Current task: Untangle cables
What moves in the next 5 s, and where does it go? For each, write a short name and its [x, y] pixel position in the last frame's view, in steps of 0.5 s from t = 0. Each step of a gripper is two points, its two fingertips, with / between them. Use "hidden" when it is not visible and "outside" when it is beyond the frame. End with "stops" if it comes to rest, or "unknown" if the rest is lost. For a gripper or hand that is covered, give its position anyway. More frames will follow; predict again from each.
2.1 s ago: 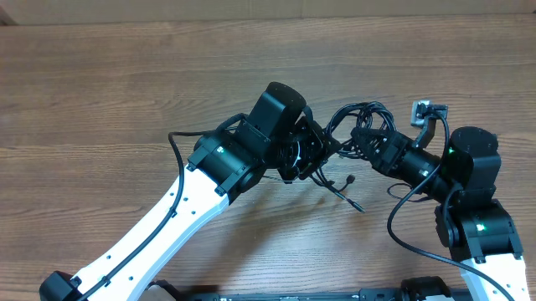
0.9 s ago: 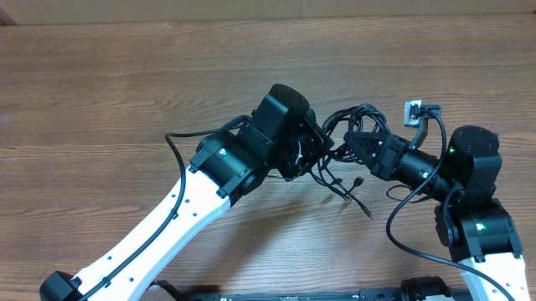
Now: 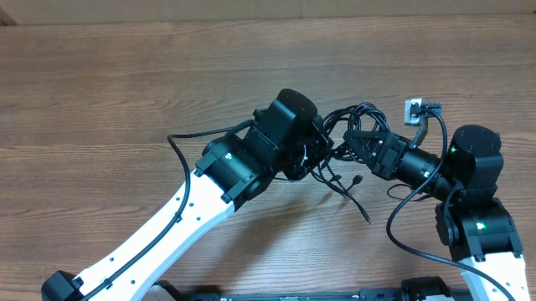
tangled black cable bundle: [349, 143] [345, 138] [327, 150] [330, 158] [332, 165] [331, 167] [327, 164] [323, 162] [324, 161] [324, 151] [326, 137]
robot's left gripper: [329, 142]/[329, 141] [320, 134]/[321, 134] [308, 127]/[309, 127] [302, 135]/[302, 135] [318, 138]/[318, 138] [321, 137]/[321, 137] [305, 133]/[306, 133] [307, 133]/[308, 133] [312, 129]/[312, 129] [316, 117]/[317, 117] [311, 106]/[311, 106]
robot's right gripper: [348, 137]/[348, 137] [339, 139]/[349, 141] [341, 142]/[361, 145] [342, 155]/[365, 147] [338, 161]/[354, 150] [342, 159]/[348, 154] [344, 156]/[345, 155] [340, 159]/[349, 152] [344, 155]/[344, 155] stops

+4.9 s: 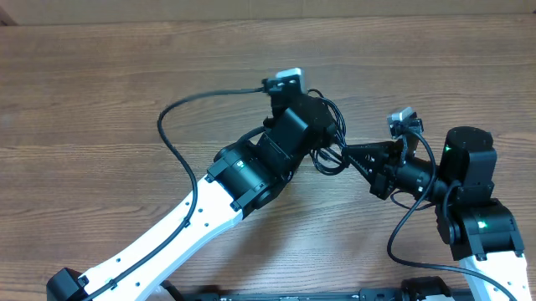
tangled black cable bundle: [326, 138] [325, 134] [328, 139] [330, 144] [333, 152] [337, 153] [337, 153] [330, 147] [326, 141] [325, 134] [323, 128]
robot's left gripper: [312, 106]/[312, 106] [309, 105]/[309, 105] [308, 104]/[308, 103] [314, 111]/[314, 111] [328, 122]/[328, 123] [336, 121]/[336, 122] [333, 120]/[333, 120] [304, 119]/[304, 119] [301, 118]/[301, 118] [300, 108]/[300, 108] [301, 104]/[301, 104]
robot's right gripper: [345, 152]/[345, 152] [345, 153]/[345, 153] [339, 159]/[350, 150] [335, 163]/[353, 147] [337, 161]/[351, 148] [339, 159]/[350, 149] [338, 159]/[351, 148] [342, 154]/[357, 145] [343, 150]/[358, 142] [338, 141]/[347, 135] [337, 146]/[346, 141]

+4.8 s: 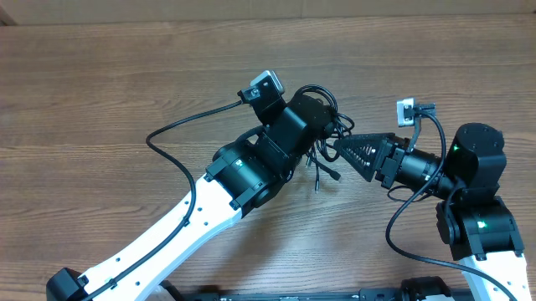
tangled black cable bundle: [324, 130] [321, 125] [330, 124] [339, 124] [351, 131] [354, 133] [353, 137] [350, 138] [345, 135] [335, 131] [303, 103]
robot's left gripper: [301, 104]/[301, 104] [291, 106]/[291, 106] [297, 101]/[297, 101] [320, 112]/[320, 112] [329, 119]/[329, 119] [341, 120]/[341, 120] [339, 122]/[340, 122] [319, 126]/[319, 126] [309, 125]/[309, 125] [292, 118]/[292, 118] [259, 93]/[259, 93]
robot's right gripper: [337, 145]/[345, 140] [339, 145]/[348, 141] [343, 143]/[351, 140] [342, 142]/[352, 140] [346, 139]/[356, 141] [351, 137]/[357, 138] [354, 138]/[354, 138] [349, 137]/[349, 137] [345, 138]/[345, 138] [342, 139]/[342, 139] [341, 141]/[341, 141]

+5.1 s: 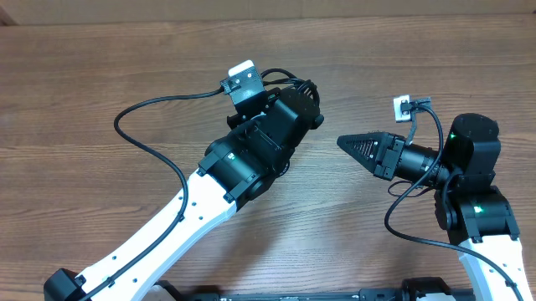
tangled black cable bundle: [295, 96] [308, 103] [323, 110] [338, 117] [349, 123] [352, 127] [353, 130] [349, 130] [351, 131] [350, 129] [339, 120]
robot's left gripper: [258, 91]/[259, 91] [276, 92]/[276, 92] [306, 102]/[306, 102] [317, 106]/[317, 106] [327, 113]/[327, 113] [332, 117]/[332, 117] [336, 120]/[336, 120] [320, 119]/[321, 119] [316, 117]/[316, 117] [311, 114]/[311, 114] [294, 101]/[294, 101]
robot's right gripper: [341, 141]/[341, 141] [336, 142]/[345, 140] [337, 141]/[345, 140] [340, 140]/[346, 140] [342, 136]/[350, 138] [345, 135]/[354, 138] [348, 135]/[350, 136] [346, 136]/[346, 136] [356, 139]/[356, 139] [353, 143]/[353, 143] [353, 143]/[353, 143]

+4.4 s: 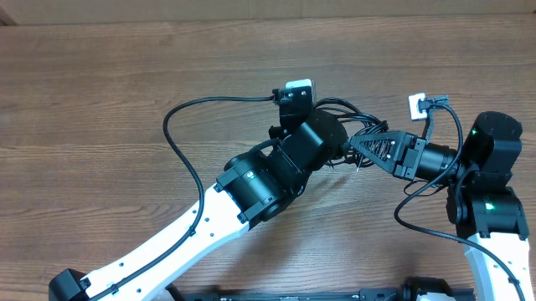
tangled black cable bundle: [353, 131] [341, 122] [329, 113] [324, 106] [345, 111] [352, 102] [356, 101] [362, 103] [367, 103] [365, 103] [358, 102]
robot's left gripper: [313, 115]/[313, 115] [294, 103]/[294, 102] [280, 92]/[280, 91] [290, 90]/[290, 90] [319, 96]/[319, 96] [314, 93]/[314, 93] [319, 99]/[319, 99] [329, 106]/[330, 106] [333, 106]/[334, 106] [337, 109]/[337, 109] [318, 101]/[318, 101]
robot's right gripper: [353, 142]/[353, 142] [353, 143]/[353, 143] [353, 151]/[352, 147] [352, 146]/[354, 145] [353, 142]/[356, 143] [355, 134]/[360, 145] [362, 121]/[364, 135] [368, 116]/[370, 129] [373, 122]/[374, 128] [375, 127]/[375, 127] [362, 137]/[362, 137]

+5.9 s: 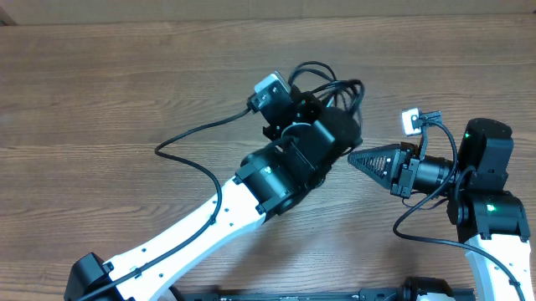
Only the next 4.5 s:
tangled black cable bundle: [332, 94] [328, 93] [347, 105] [362, 129] [359, 140] [360, 148] [363, 162] [367, 171] [372, 172] [374, 171]
robot's left gripper: [291, 87]/[291, 87] [288, 85]/[288, 85] [315, 97]/[315, 97] [335, 120]/[335, 120] [341, 126]/[341, 126] [341, 128]/[341, 128] [347, 136]/[347, 136] [353, 141]/[353, 141] [362, 142]/[363, 142] [363, 143]/[363, 143]
robot's right gripper: [350, 159]/[350, 158] [349, 161]/[352, 154] [348, 155]/[352, 149] [359, 149]/[374, 151] [375, 147]/[395, 157] [364, 144]/[381, 152] [365, 145]/[381, 151] [369, 148]/[388, 155] [378, 150]/[386, 153] [381, 152]/[381, 152]

